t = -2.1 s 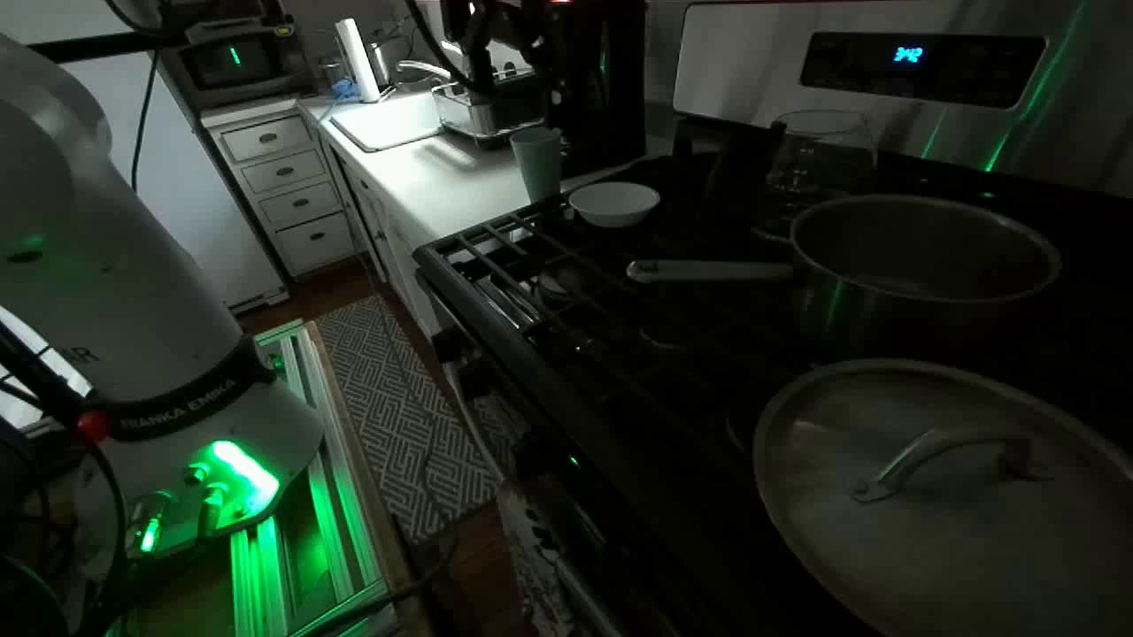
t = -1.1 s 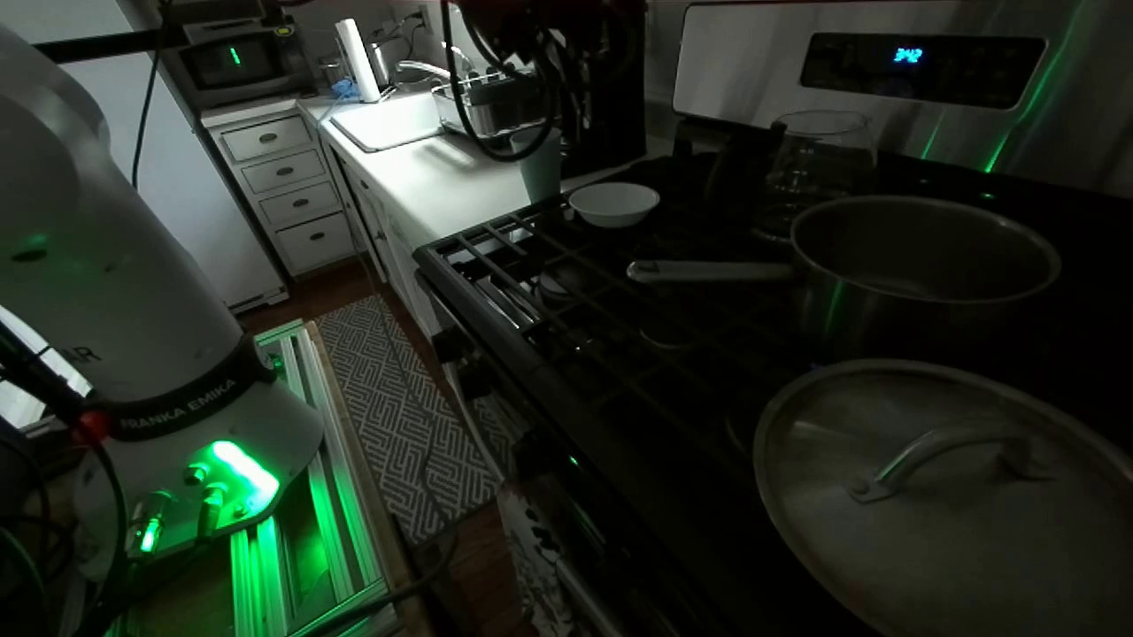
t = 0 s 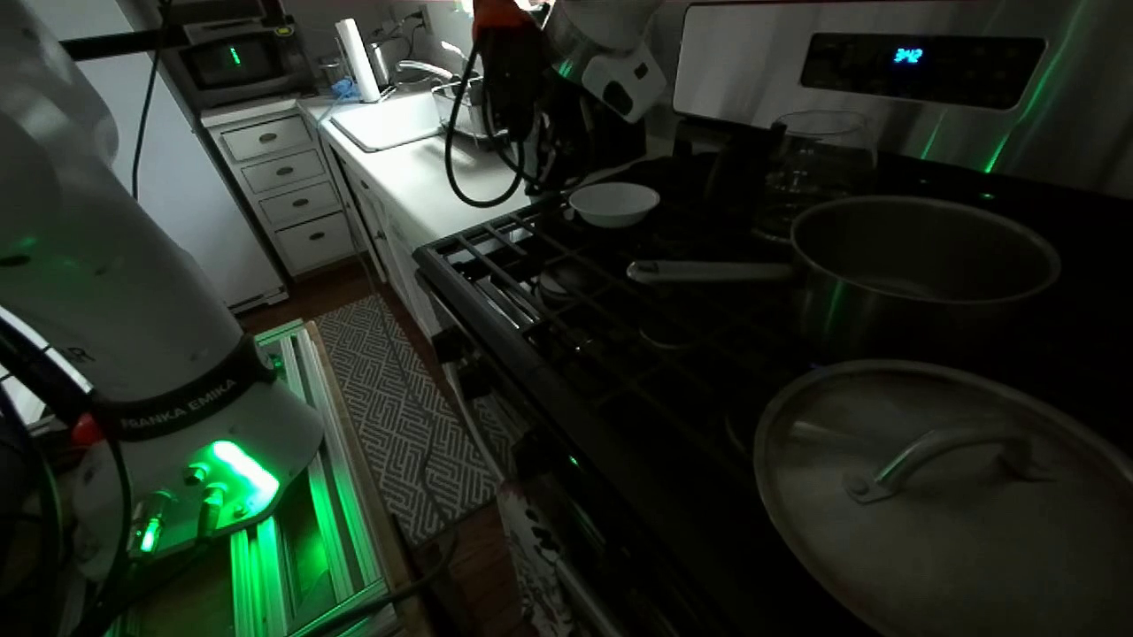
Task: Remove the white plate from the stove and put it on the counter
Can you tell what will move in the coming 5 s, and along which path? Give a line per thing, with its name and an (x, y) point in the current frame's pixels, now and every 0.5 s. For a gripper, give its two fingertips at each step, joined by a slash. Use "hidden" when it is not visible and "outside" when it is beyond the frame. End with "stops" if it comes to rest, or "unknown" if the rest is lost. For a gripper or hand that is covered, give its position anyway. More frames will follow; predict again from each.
gripper: (531, 193)/(521, 139) (508, 193)/(498, 139) (493, 232)/(493, 178) (508, 235)/(514, 182) (525, 231)/(548, 187) (549, 221)/(580, 183) (568, 216)/(598, 183) (582, 234)/(608, 205) (600, 235)/(621, 207) (608, 226)/(623, 202) (612, 228)/(618, 218)

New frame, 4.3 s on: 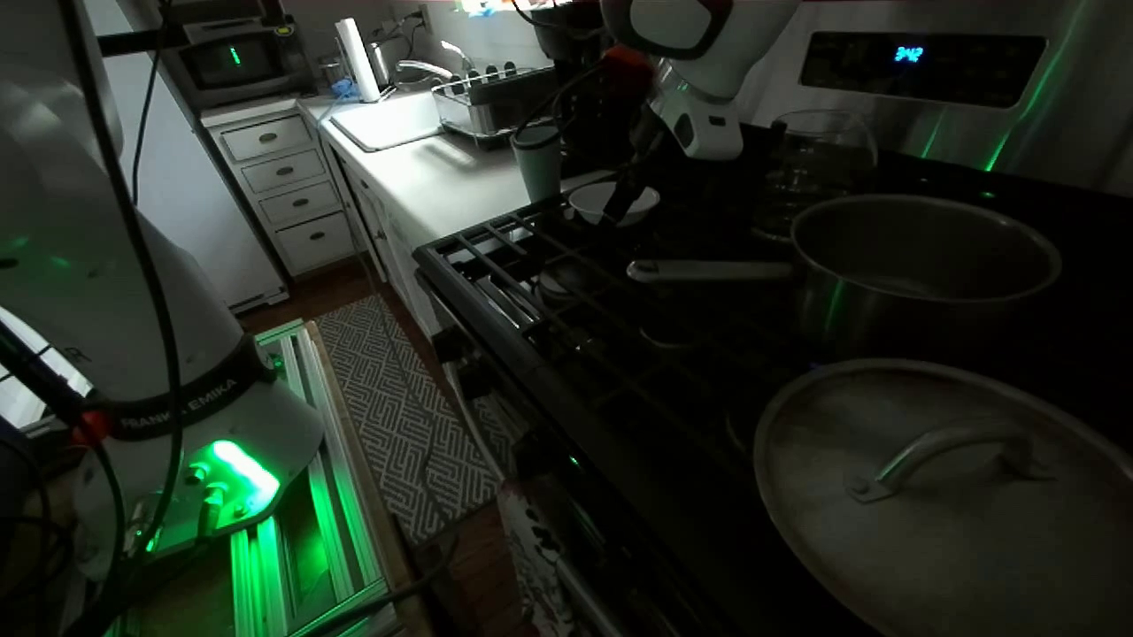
white plate: (614, 202) (624, 200) (634, 198) (637, 195) (630, 190) (618, 188) (599, 187) (568, 185) (541, 183) (537, 173) (531, 170)
gripper: (605, 227)/(624, 200) (609, 228)/(619, 212) (620, 218)/(623, 212) (630, 200)/(632, 197) (624, 198)/(624, 195) (625, 193)/(624, 189) (600, 194)/(599, 189) (557, 208)/(555, 204) (566, 197)/(564, 193) (561, 181)/(559, 178) (562, 175)/(559, 172)

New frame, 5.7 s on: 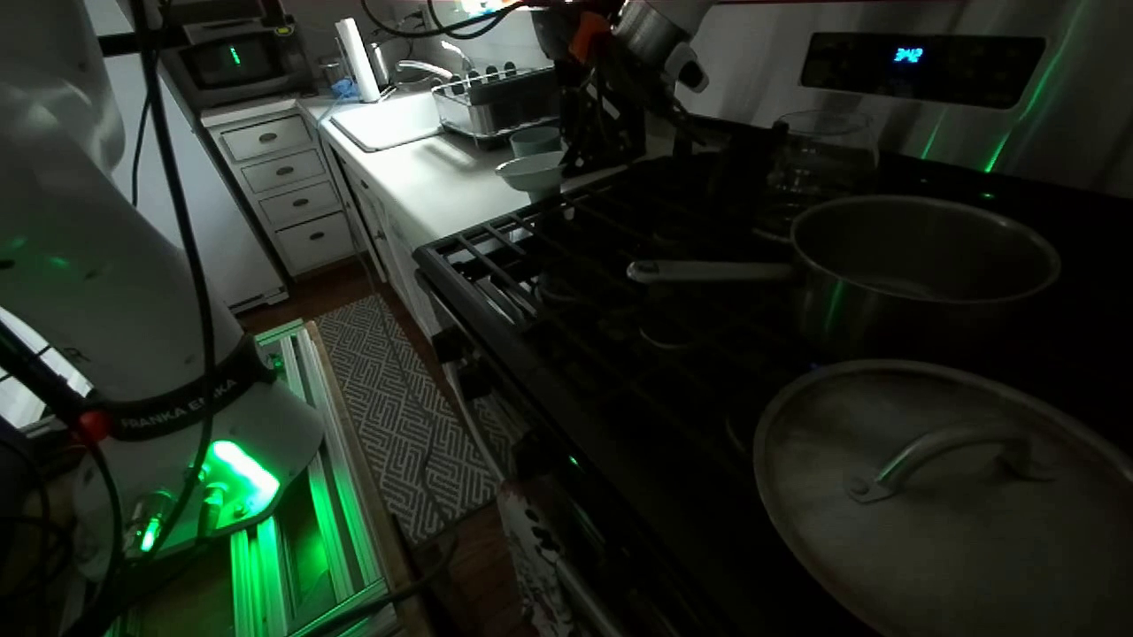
white plate: (536, 172) (521, 170) (500, 174) (485, 177) (474, 176) (473, 179) (469, 185) (465, 192) (462, 199) stops
gripper: (567, 176)/(564, 173) (548, 171)/(545, 168) (529, 177)/(526, 175) (518, 176)/(515, 174) (506, 175)/(503, 173) (509, 178)/(506, 176) (511, 184)/(508, 182) (508, 194)/(504, 191) (491, 203)/(488, 201) (487, 208)/(481, 202) (482, 213)/(460, 188)

